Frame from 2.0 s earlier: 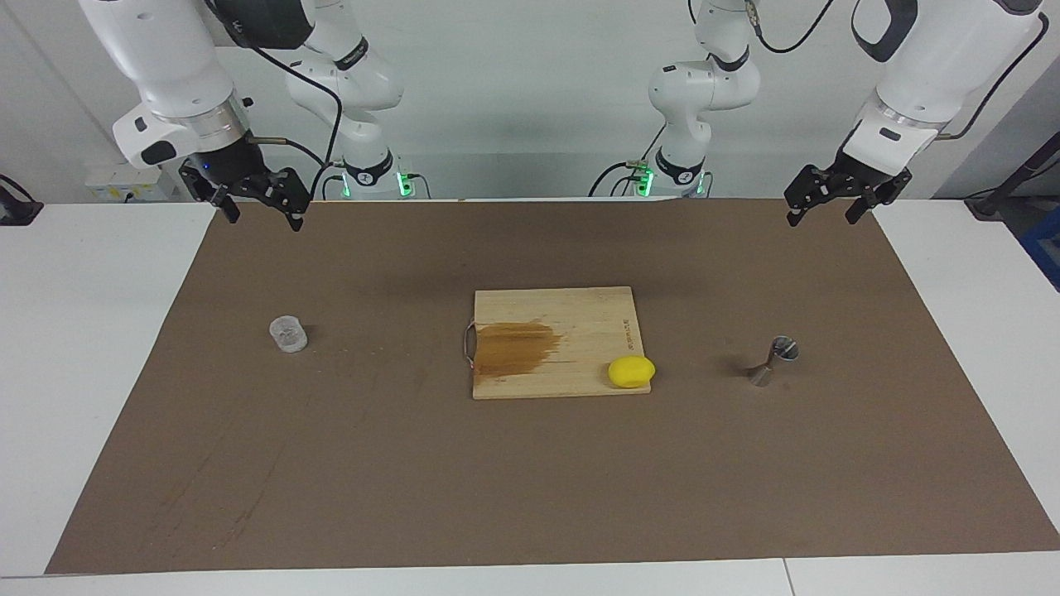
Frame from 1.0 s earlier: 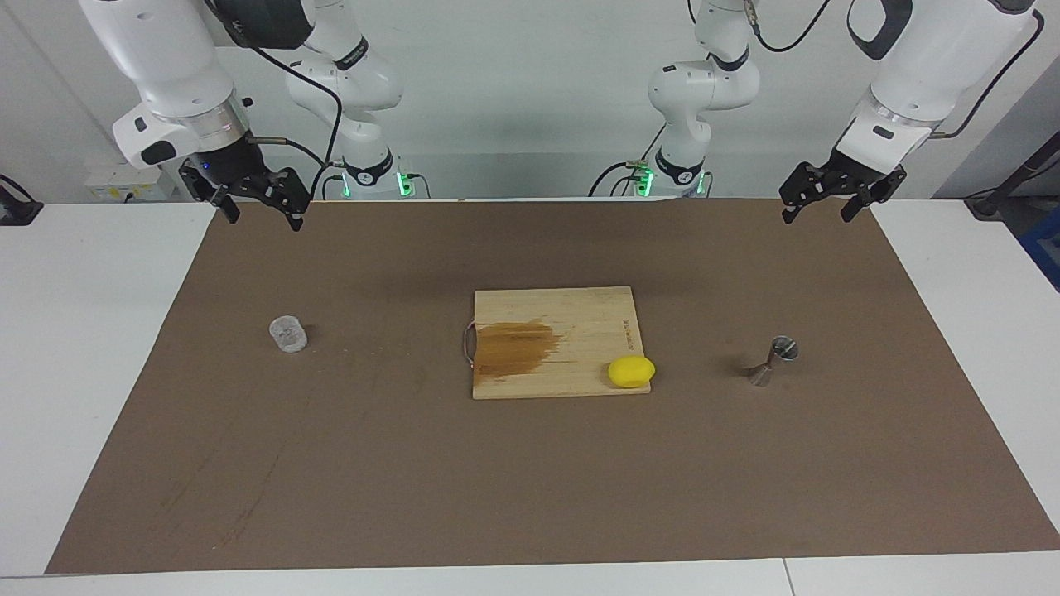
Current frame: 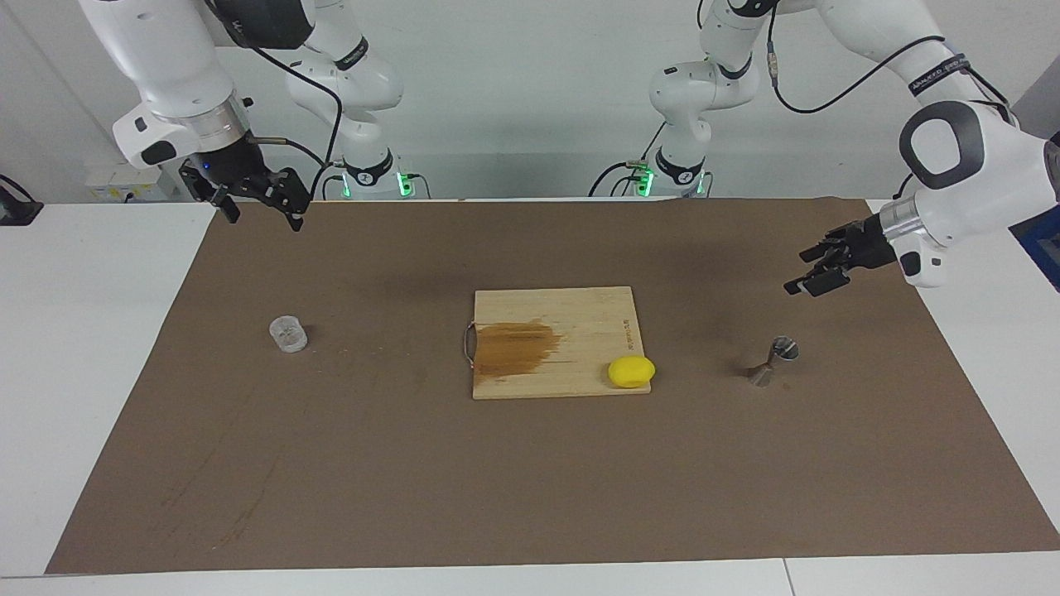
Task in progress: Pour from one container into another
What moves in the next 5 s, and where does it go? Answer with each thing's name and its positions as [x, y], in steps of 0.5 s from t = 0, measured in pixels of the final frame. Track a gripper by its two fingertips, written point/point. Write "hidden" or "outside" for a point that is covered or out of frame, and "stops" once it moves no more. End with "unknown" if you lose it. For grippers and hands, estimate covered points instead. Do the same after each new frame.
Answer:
metal jigger: [773, 361] [773, 361] [773, 361] [773, 361] [773, 361] [773, 361] [773, 361] [773, 361] [773, 361] [760, 363] [674, 352]
robot's left gripper: [790, 289]/[803, 259] [824, 337]/[796, 297] [830, 350]/[789, 317] [820, 357]/[777, 325] [805, 359]/[765, 329] [811, 362]/[771, 336] [809, 364]/[770, 339] [806, 364]/[771, 341] [799, 362]/[775, 347] [794, 362]/[768, 344] [696, 354]/[673, 332]

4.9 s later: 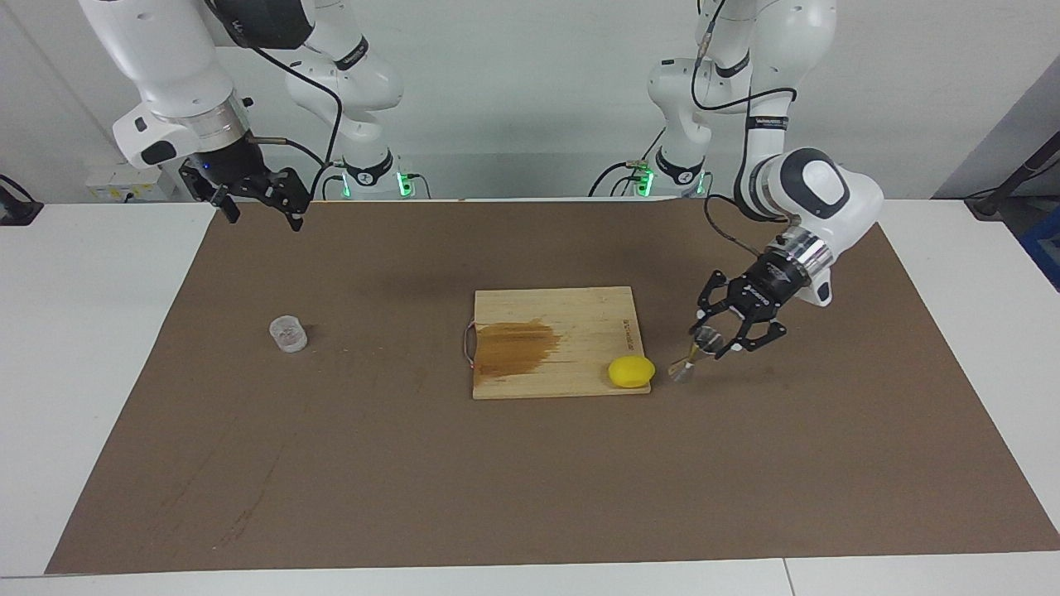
metal jigger: [694, 354] [584, 340] [515, 333] [502, 331] stops
robot's left gripper: [721, 356]/[698, 335] [588, 339]/[569, 317] [516, 334]/[501, 312] [493, 326]/[480, 306] [497, 329]/[484, 308] [497, 329]/[484, 308] [497, 329]/[484, 308] [499, 329]/[486, 308] [505, 330]/[489, 305] [512, 331]/[488, 294] [532, 313]/[503, 275]
robot's right gripper: [237, 218]/[296, 225] [237, 218]/[296, 225] [237, 218]/[296, 225] [237, 218]/[296, 225] [237, 218]/[296, 225] [237, 218]/[296, 225] [220, 213]/[271, 228] [218, 227]/[233, 261] [215, 273]/[208, 309] [244, 315]/[237, 351] [265, 330]/[257, 365]

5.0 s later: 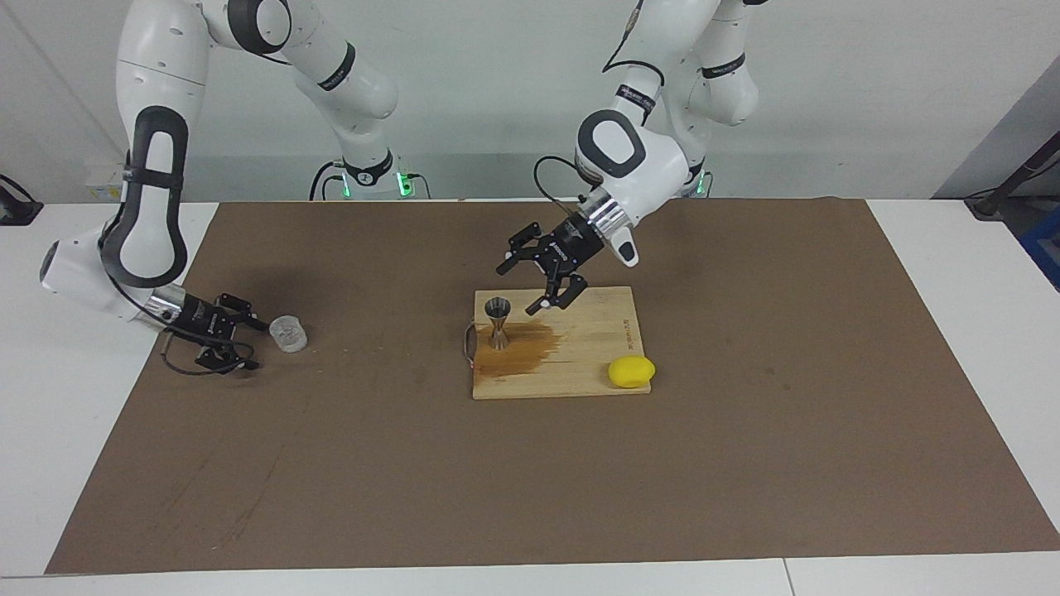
small clear cup: [288, 334] [289, 334] [291, 334] [291, 334] [293, 333] [317, 335] [372, 340] [429, 330] [468, 319] stops
robot's left gripper: [528, 313]/[500, 275] [682, 347]/[641, 322] [854, 364]/[818, 344] [866, 335]/[872, 307] [817, 287]/[862, 277] [788, 237]/[841, 236] [801, 224]/[853, 222] [796, 220]/[849, 218] stops
robot's right gripper: [264, 330]/[256, 365] [285, 334]/[277, 369] [294, 335]/[286, 368] [305, 326]/[297, 359] [306, 329]/[300, 352] [326, 330]/[321, 351] [380, 337]/[374, 361] [436, 326]/[435, 350] [458, 319]/[459, 341] [462, 314]/[469, 335] [462, 310]/[472, 330]

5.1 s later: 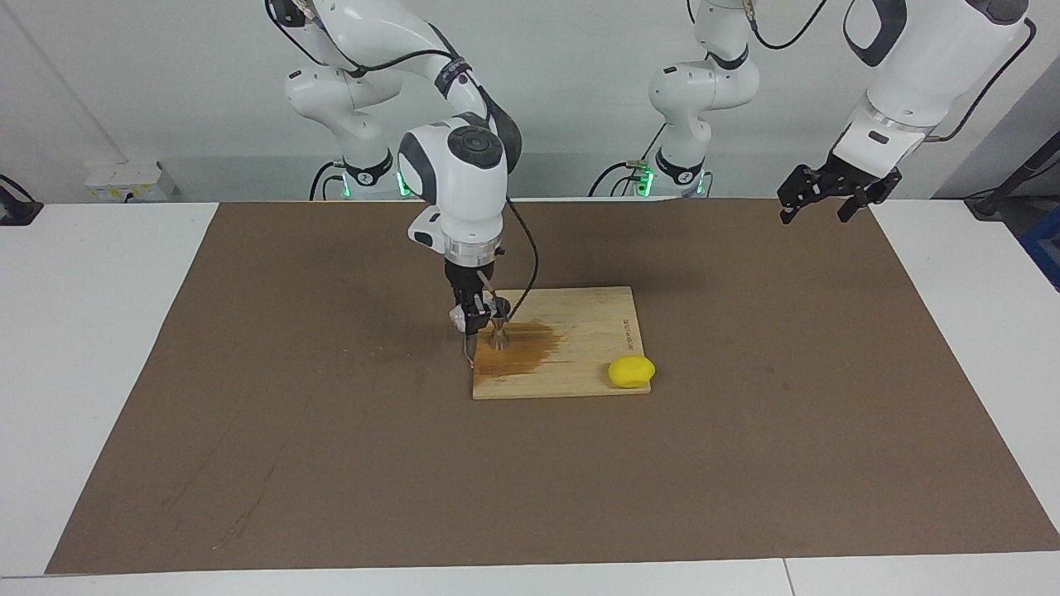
small clear cup: [472, 313] [470, 308] [473, 308] [475, 308] [473, 309] [440, 331] [381, 341] [323, 335] [299, 331] stops
robot's right gripper: [461, 311]/[471, 330] [460, 308]/[470, 327] [468, 304]/[478, 323] [468, 303]/[476, 324] [460, 307]/[465, 329] [437, 329]/[436, 352] [376, 339]/[373, 362] [319, 328]/[315, 349] [304, 326]/[301, 349] [278, 314]/[268, 350] [254, 295]/[264, 325]

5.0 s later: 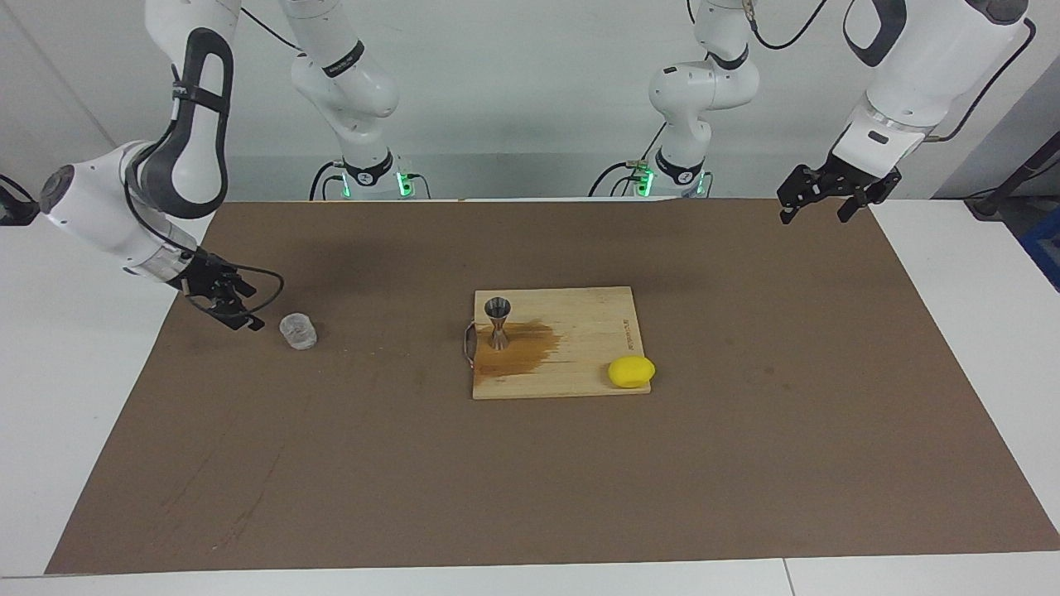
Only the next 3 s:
robot's right gripper: [253, 295]/[262, 325] [279, 301]/[317, 318] [279, 275]/[330, 287] [247, 236]/[304, 246] [250, 225]/[307, 235] stops

